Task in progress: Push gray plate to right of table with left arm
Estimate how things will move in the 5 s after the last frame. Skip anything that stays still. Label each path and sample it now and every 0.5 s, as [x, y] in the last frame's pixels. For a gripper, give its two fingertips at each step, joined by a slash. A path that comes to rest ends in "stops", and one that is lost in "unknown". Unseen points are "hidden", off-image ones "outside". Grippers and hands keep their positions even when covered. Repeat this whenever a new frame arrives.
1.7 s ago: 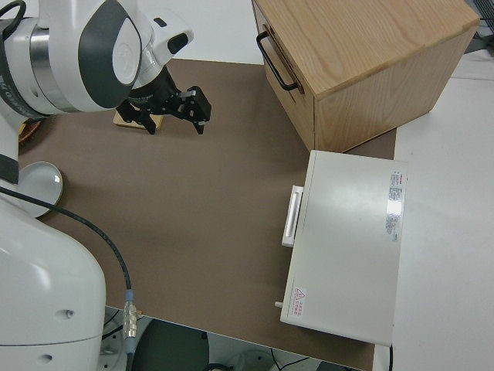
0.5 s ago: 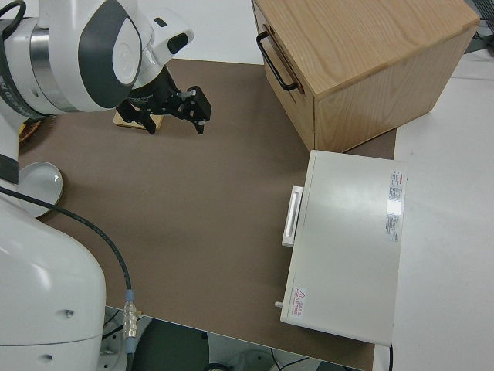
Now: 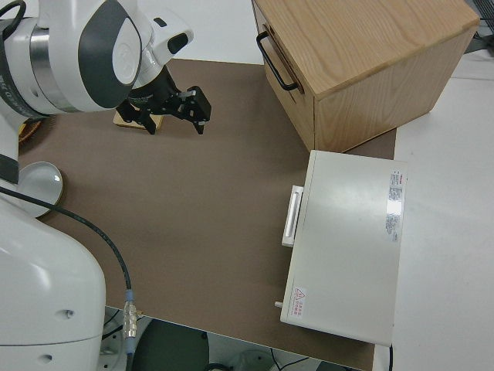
gray plate: [36, 190] [36, 190] [36, 190] [36, 190] [36, 190] [36, 190] [36, 190] [39, 191] [48, 191] [56, 192] [65, 194]
left gripper: outside outside outside outside [8, 182]/[8, 179] [12, 184]/[13, 180] [18, 185]/[19, 182] [24, 187]/[24, 183] [30, 189]/[30, 185] [36, 191]/[37, 188] [43, 194]/[43, 190]

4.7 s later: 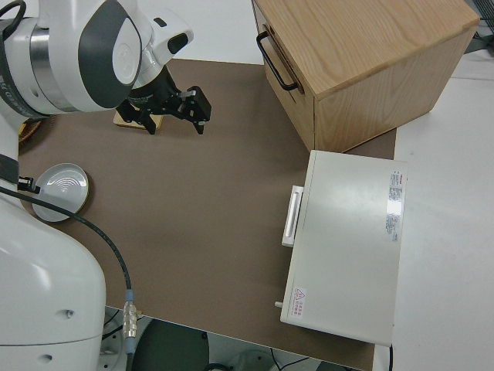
gray plate: [60, 192] [69, 195] [77, 197] [92, 201] [107, 202] [121, 202] [135, 203] [148, 204] [160, 205] [171, 207] [177, 207]
left gripper: [39, 192]/[39, 189] [46, 196]/[47, 192] [54, 199]/[55, 195] [68, 204]/[68, 201] [82, 208]/[83, 204] [97, 210]/[97, 206] [110, 212]/[110, 208] [122, 214]/[122, 210] [135, 216]/[135, 212] [146, 217]/[146, 214] [152, 219]/[152, 215]

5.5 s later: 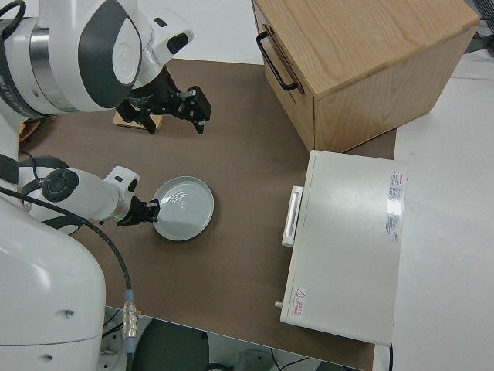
left gripper: [157, 220]/[157, 216] [161, 219]/[162, 215] [161, 217]/[166, 213] [137, 213]/[164, 203] [111, 188]/[143, 179] [88, 149]/[122, 142] [69, 104]/[105, 99] [49, 87]/[86, 82] [35, 85]/[72, 80] [22, 86]/[59, 82] [19, 87]/[56, 83]

